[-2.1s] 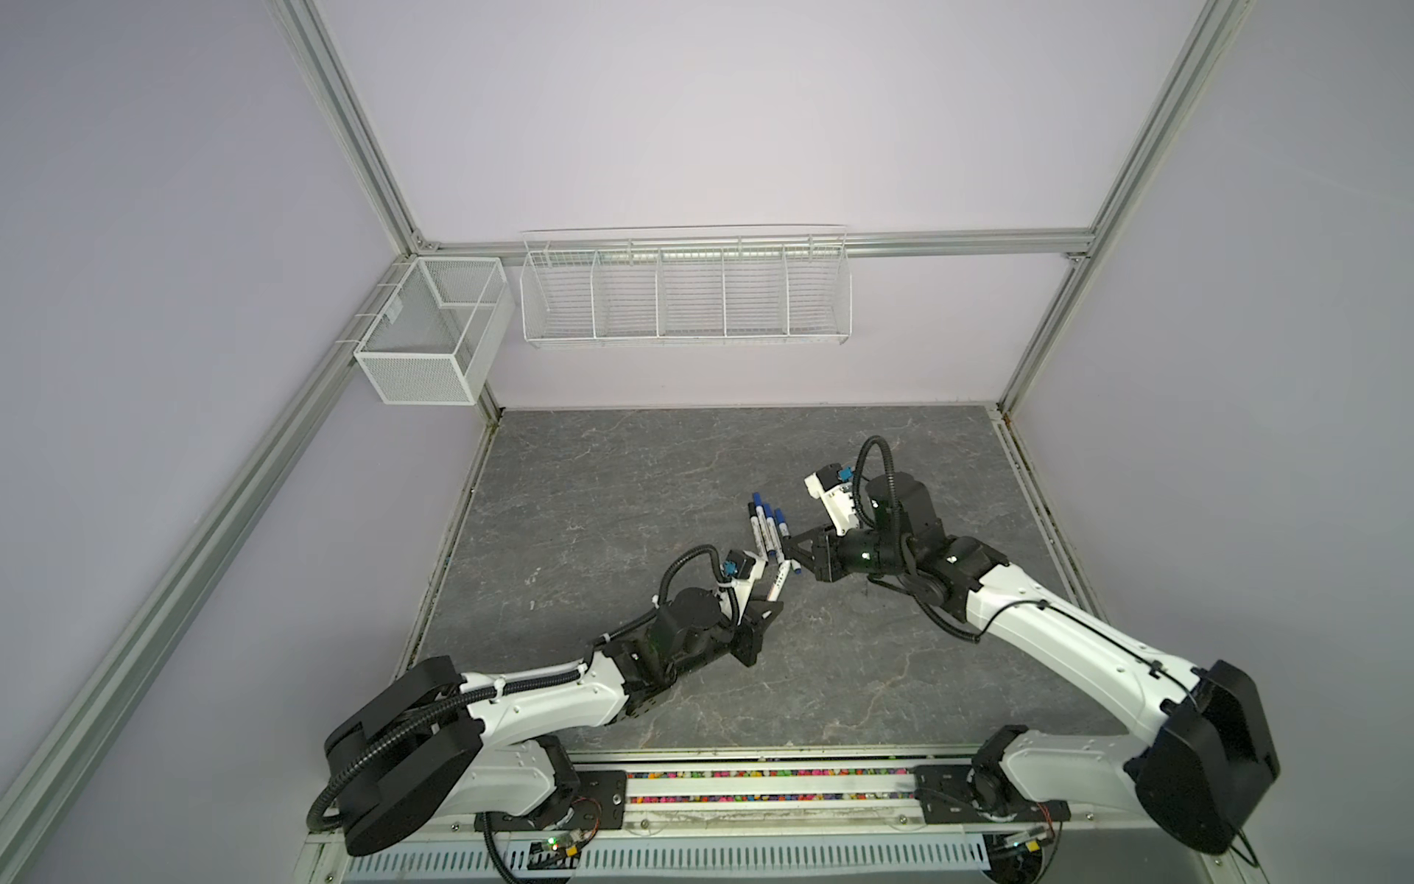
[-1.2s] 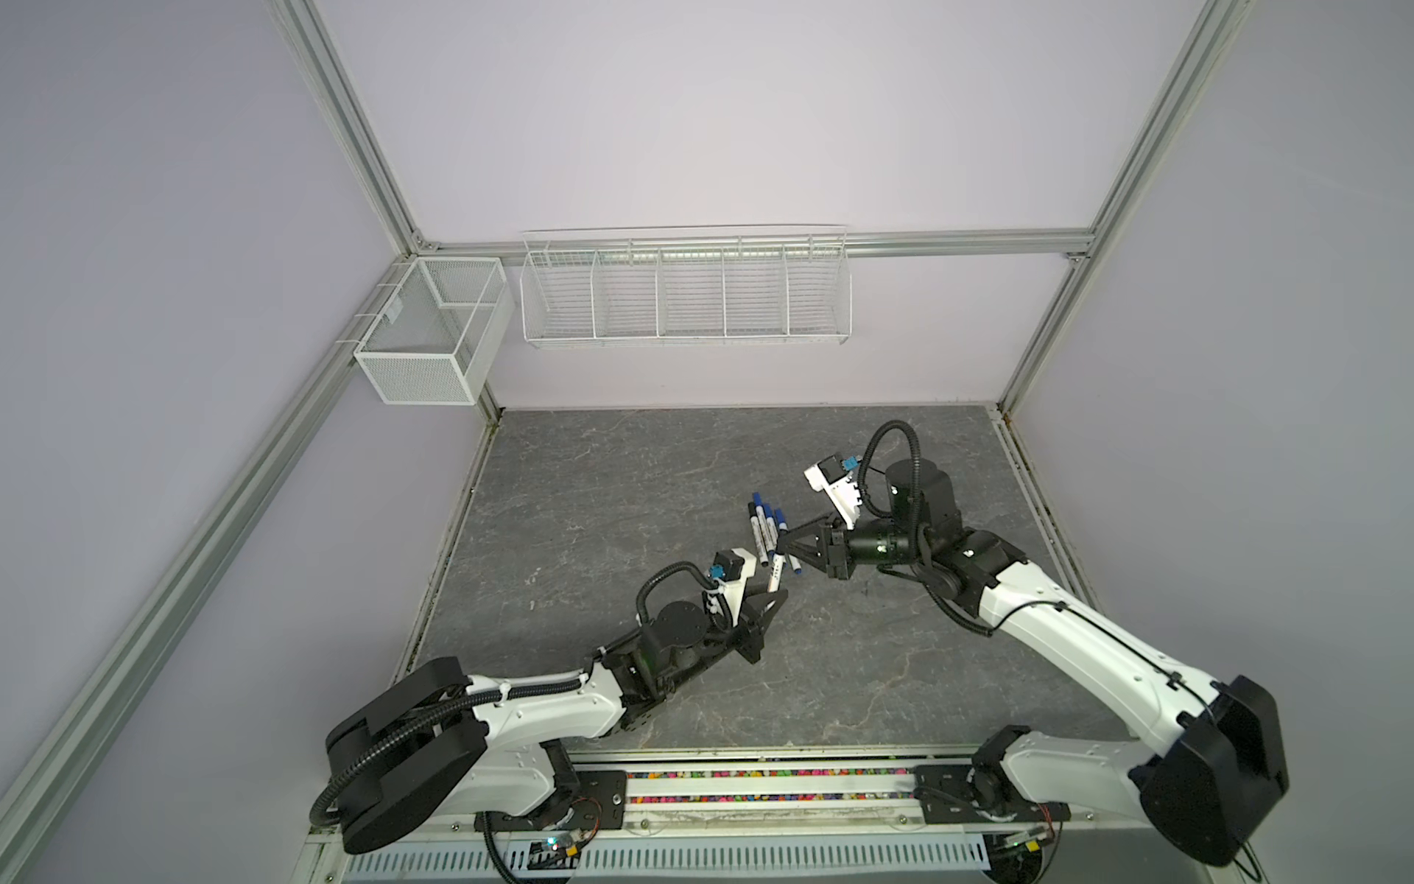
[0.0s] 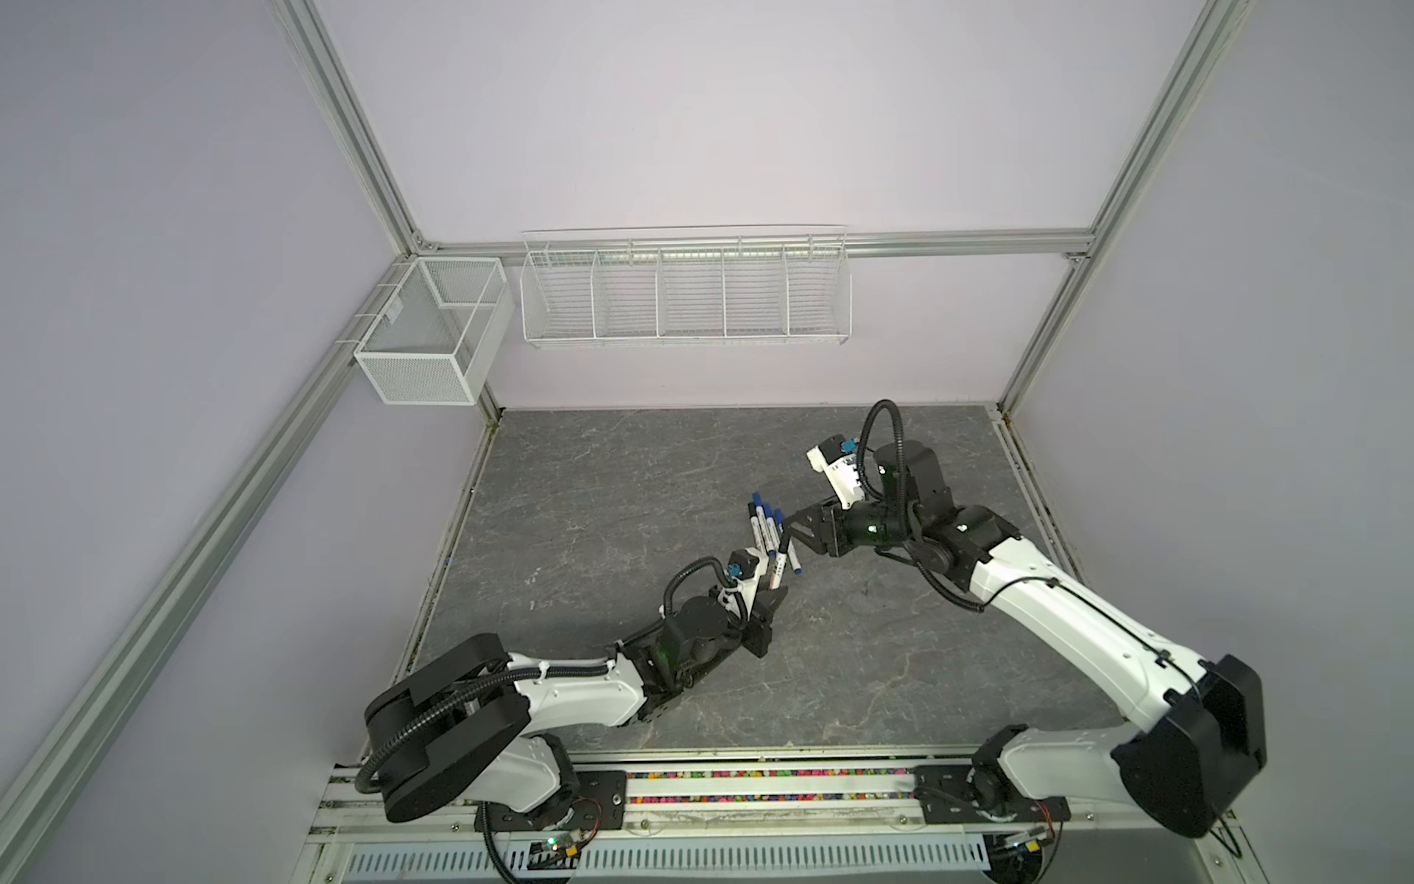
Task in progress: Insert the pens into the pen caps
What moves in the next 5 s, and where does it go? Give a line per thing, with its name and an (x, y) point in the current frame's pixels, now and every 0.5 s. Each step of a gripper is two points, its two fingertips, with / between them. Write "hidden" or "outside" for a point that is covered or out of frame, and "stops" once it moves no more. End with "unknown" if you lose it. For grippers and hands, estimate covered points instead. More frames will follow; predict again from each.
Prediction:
white marker pen: (780, 566) (780, 570) (781, 576) (782, 583) (780, 593) (779, 599) (779, 598) (788, 582) stops
black pen cap: (787, 533) (787, 537) (787, 548) (786, 559) (785, 568) (782, 575) (782, 574) (790, 558) stops
left gripper: (769, 588)/(787, 590) (771, 590)/(787, 594) (772, 594)/(789, 597) (773, 601)/(790, 603) (772, 610)/(789, 613) (771, 617)/(789, 619) (773, 616)/(791, 618) (781, 600)/(801, 602) stops
right gripper: (787, 522)/(789, 535) (782, 526)/(787, 537) (781, 540)/(785, 549) (779, 552)/(784, 561) (778, 564)/(783, 572) (776, 570)/(780, 579) (775, 571)/(779, 580) (785, 564)/(787, 575) (790, 551)/(793, 566) (785, 541)/(789, 553) (787, 543)/(792, 554)

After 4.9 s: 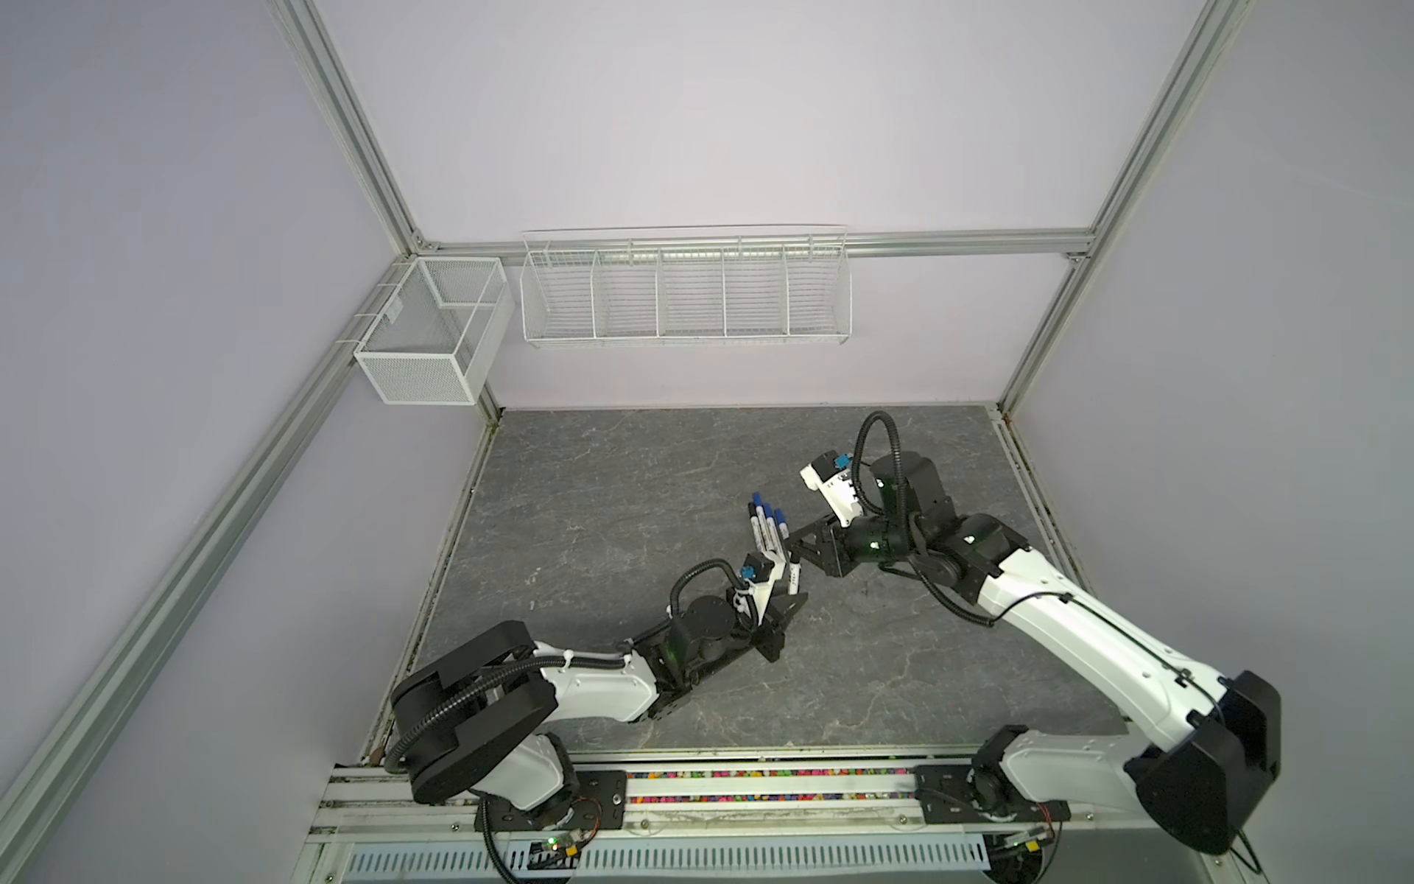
white marker pen: (793, 577) (795, 586) (795, 589) (776, 587) (768, 577) (775, 556) (785, 536) (817, 552) (810, 559) stops
black pen cap: (793, 552) (798, 564) (798, 567) (776, 564) (768, 555) (776, 533) (787, 510) (815, 527) (803, 529) stops
left gripper: (787, 594)/(806, 597) (786, 604)/(806, 606) (785, 607)/(804, 609) (767, 604)/(785, 606) (760, 596)/(778, 598) (768, 575)/(784, 578) (775, 557)/(792, 563) (752, 572)/(761, 584) (699, 559)/(709, 578) (615, 558)/(631, 571) (524, 563)/(547, 567)
right gripper: (787, 541)/(791, 552) (791, 553)/(795, 564) (789, 556)/(795, 567) (769, 555)/(776, 564) (759, 546)/(766, 556) (764, 548)/(770, 560) (773, 546)/(778, 559) (811, 542)/(819, 555) (802, 534)/(811, 553) (845, 525)/(859, 537) (905, 515)/(924, 519)

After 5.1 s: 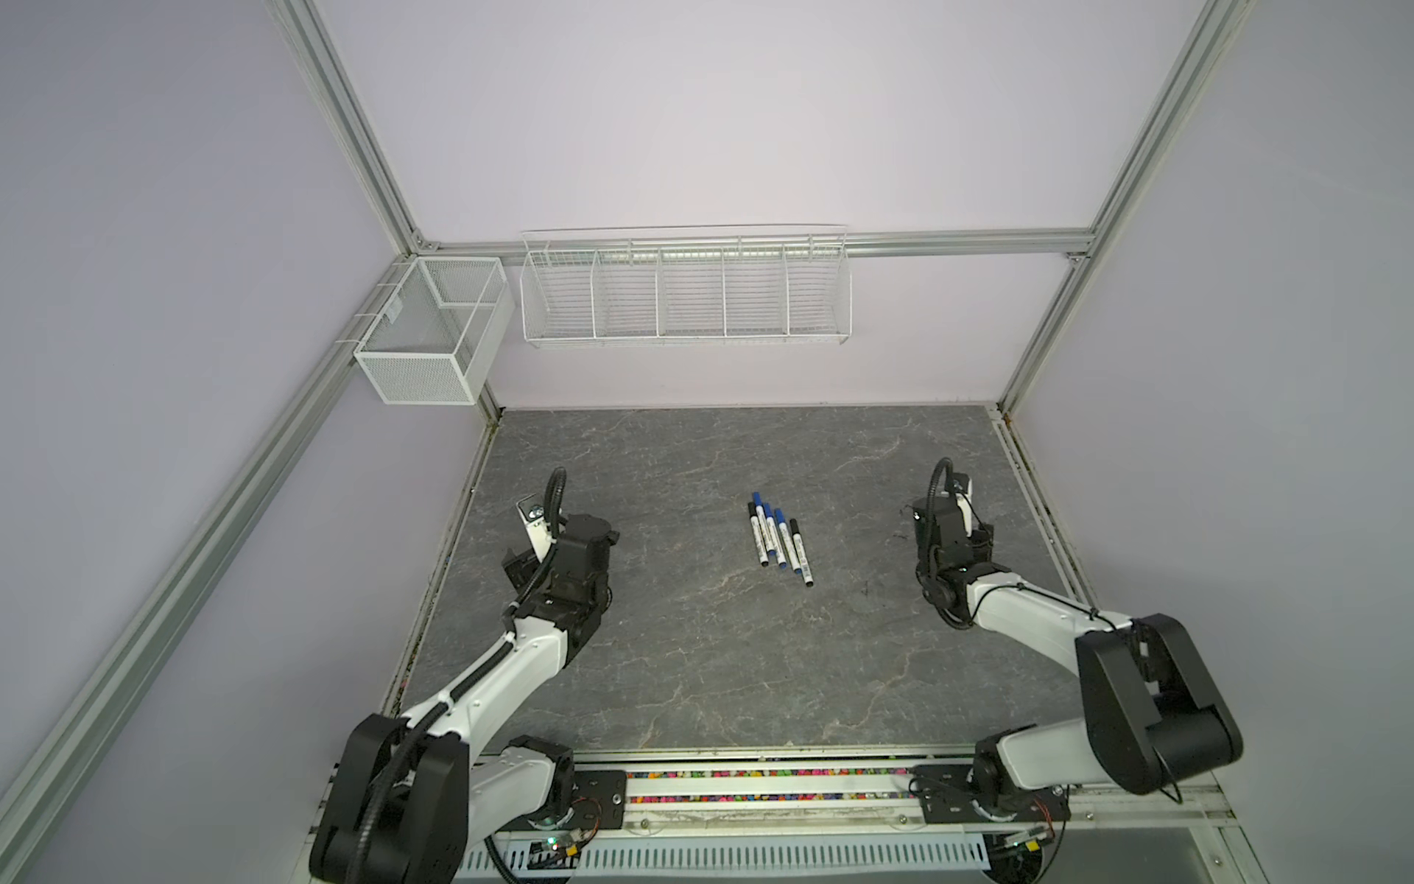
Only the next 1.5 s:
left gripper: (506, 564)/(530, 566) (509, 539)/(563, 524) (507, 543)/(583, 516) (508, 541)/(583, 511)
right gripper: (917, 513)/(937, 515) (918, 535)/(1004, 549) (921, 525)/(1029, 558) (921, 524)/(1032, 557)

